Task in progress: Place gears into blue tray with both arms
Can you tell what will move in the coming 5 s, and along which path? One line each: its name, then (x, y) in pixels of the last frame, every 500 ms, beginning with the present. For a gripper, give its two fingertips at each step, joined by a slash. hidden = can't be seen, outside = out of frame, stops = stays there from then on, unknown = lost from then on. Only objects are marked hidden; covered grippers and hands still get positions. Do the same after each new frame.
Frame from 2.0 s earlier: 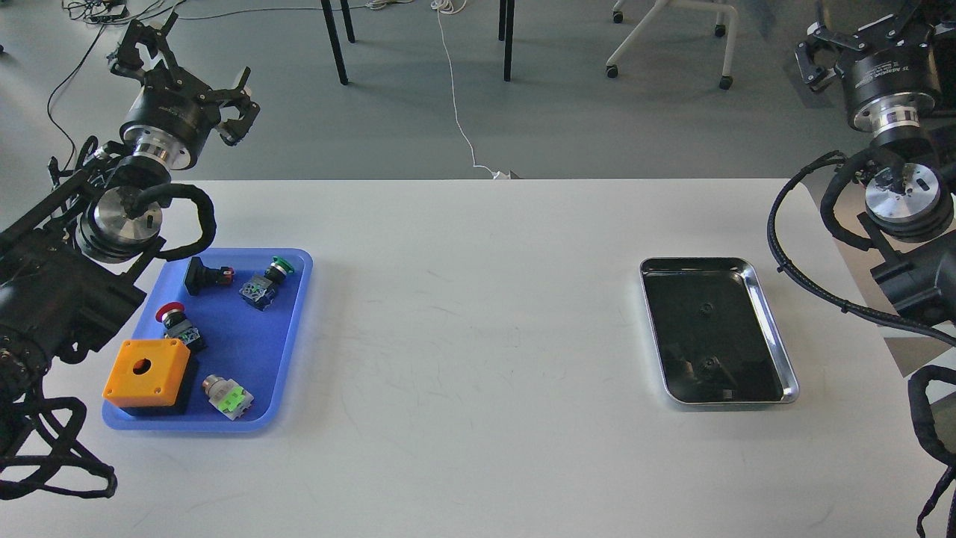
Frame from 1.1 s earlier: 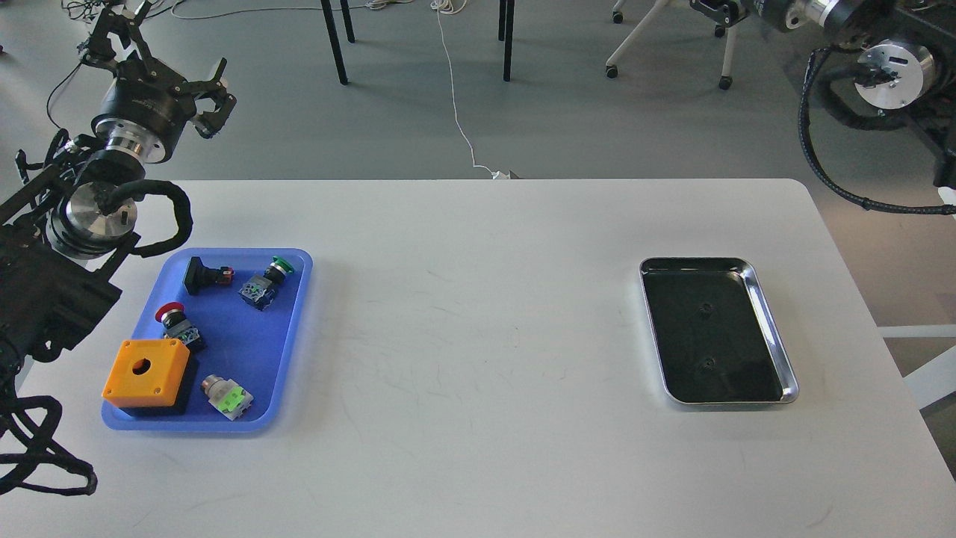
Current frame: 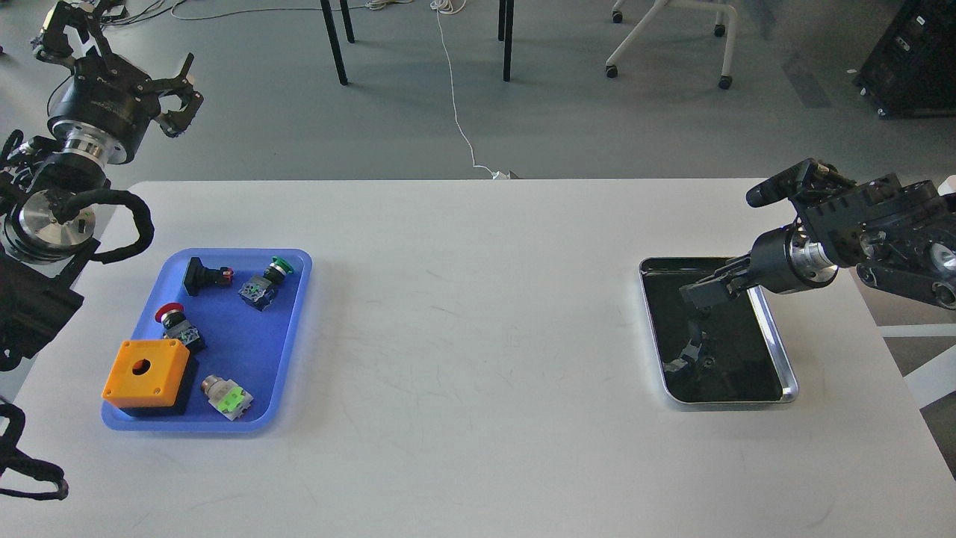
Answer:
small black gear: (707, 309) hidden hidden hidden (696, 316) (666, 277) (516, 320) (467, 350) (465, 344) stops
robot's left gripper: (105, 4)/(182, 56) (110, 5)/(186, 57) (110, 10)/(186, 61) (112, 12)/(188, 63) (94, 5)/(172, 56) (89, 2)/(168, 53) outside/(169, 52) outside/(163, 51) (80, 1)/(159, 54) outside/(144, 49) outside/(238, 30)
robot's right gripper: (686, 294)/(728, 270) (692, 309)/(728, 285) (682, 318)/(710, 297) (692, 318)/(713, 302) (704, 316)/(713, 310) (666, 273)/(674, 267) (488, 308)/(495, 302) (464, 358)/(472, 352) (458, 354)/(489, 331) (407, 262)/(449, 242) (605, 64)/(627, 101)

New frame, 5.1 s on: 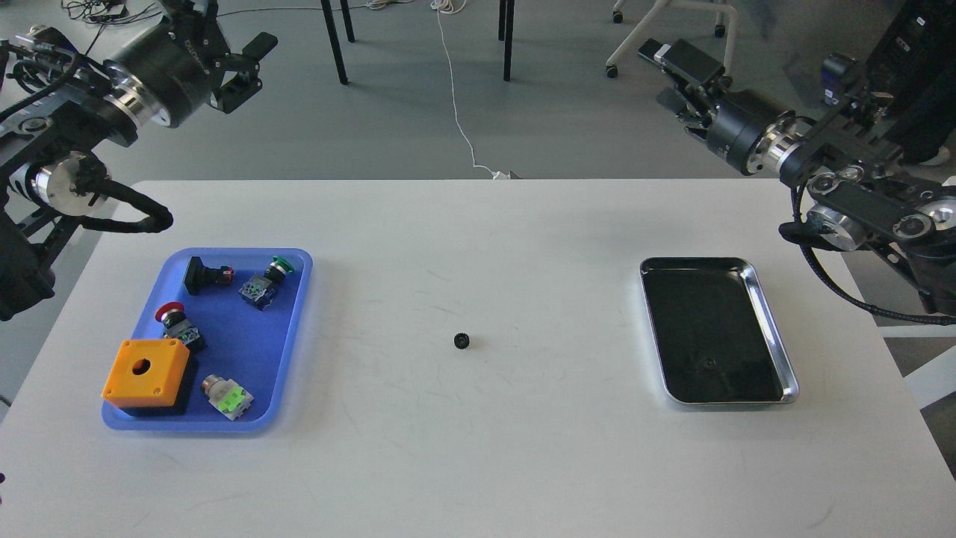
small black gear: (462, 341) (462, 341) hidden (462, 341) (460, 337) (420, 326) (307, 314) (251, 321) stops
robot's left gripper: outside/(271, 36) (506, 135)/(467, 131) (524, 333)/(503, 294) (475, 351)/(463, 326) (470, 348)/(465, 337) (459, 314)/(456, 308) (303, 291)/(299, 284) (255, 324)/(247, 314) (256, 308)/(222, 278) (226, 116)/(180, 121) outside
robot's right gripper: (646, 48)/(660, 92) (829, 41)/(784, 104) (877, 122)/(820, 176) (889, 128)/(827, 181) (891, 126)/(829, 179) (894, 121)/(831, 174) (900, 114)/(835, 168) (904, 107)/(839, 161) (914, 104)/(848, 159) (949, 80)/(877, 138) outside/(888, 69)

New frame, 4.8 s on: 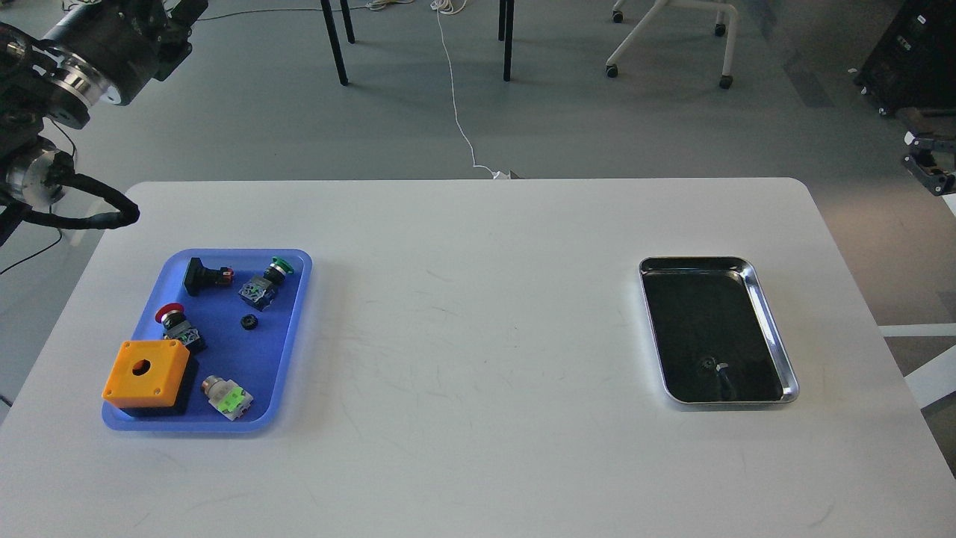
small black gear: (710, 363) (710, 363) (710, 363) hidden hidden (693, 371) (670, 344) (610, 335) (497, 349) (485, 340) (476, 339)
robot's left gripper: outside outside outside/(213, 9) outside/(208, 1) outside outside outside outside outside stops
robot's right gripper: outside/(904, 95) (741, 118)/(765, 150) (695, 340)/(734, 313) (675, 369)/(704, 343) (687, 379)/(707, 362) (699, 379)/(711, 368) (693, 354)/(702, 345) (617, 337)/(625, 326) (496, 349)/(505, 338) (492, 339)/(503, 331) (472, 342)/(492, 329)

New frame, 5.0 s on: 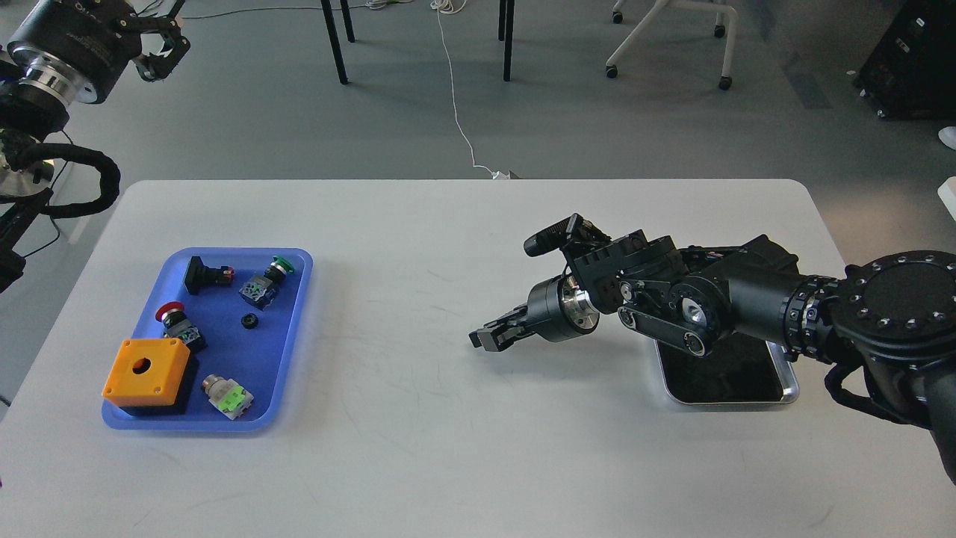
small black gear: (476, 339) (450, 366) (450, 366) (450, 366) (450, 366) hidden (450, 366) (450, 366) (450, 367) (353, 302) (262, 316)
robot's left gripper: outside outside outside outside (518, 153)/(480, 164) (496, 359)/(472, 315) (469, 368)/(459, 345) (462, 376)/(454, 359) (458, 376)/(456, 373) (375, 301)/(372, 297) (256, 319)/(252, 315)
robot's right gripper: (471, 343)/(493, 330) (461, 339)/(490, 321) (439, 182)/(480, 185) outside/(687, 50) (889, 15)/(819, 77) (918, 98)/(841, 146) (932, 93)/(851, 142) (932, 89)/(851, 138) (933, 88)/(852, 138) outside/(878, 130) outside/(873, 130)

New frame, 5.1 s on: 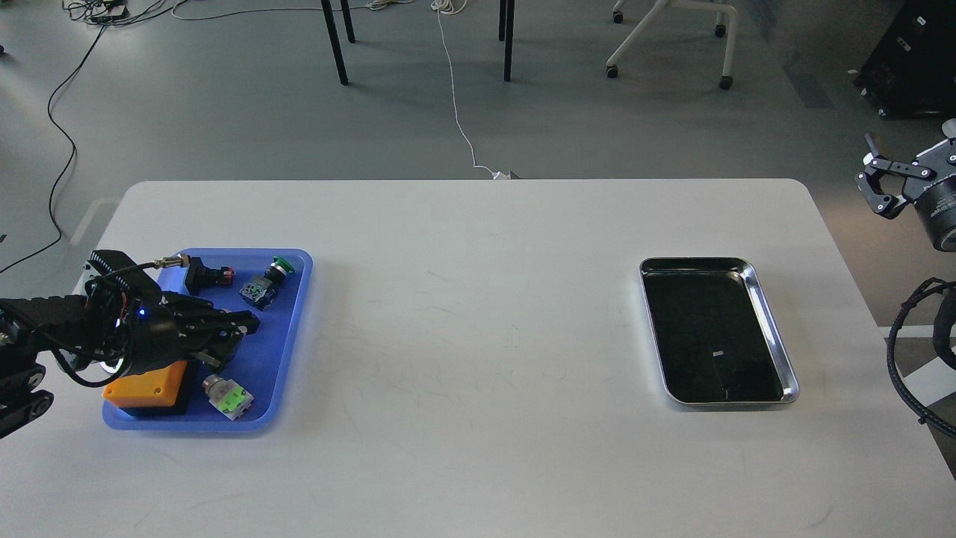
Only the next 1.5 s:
small black gear: (248, 321) hidden (211, 330) (211, 330)
robot's left gripper: (254, 330)/(249, 325) (261, 336)/(234, 312) (245, 147)/(207, 160) outside/(228, 64)
robot's right gripper: outside/(876, 129) outside/(874, 130) outside/(895, 102) outside/(916, 76)

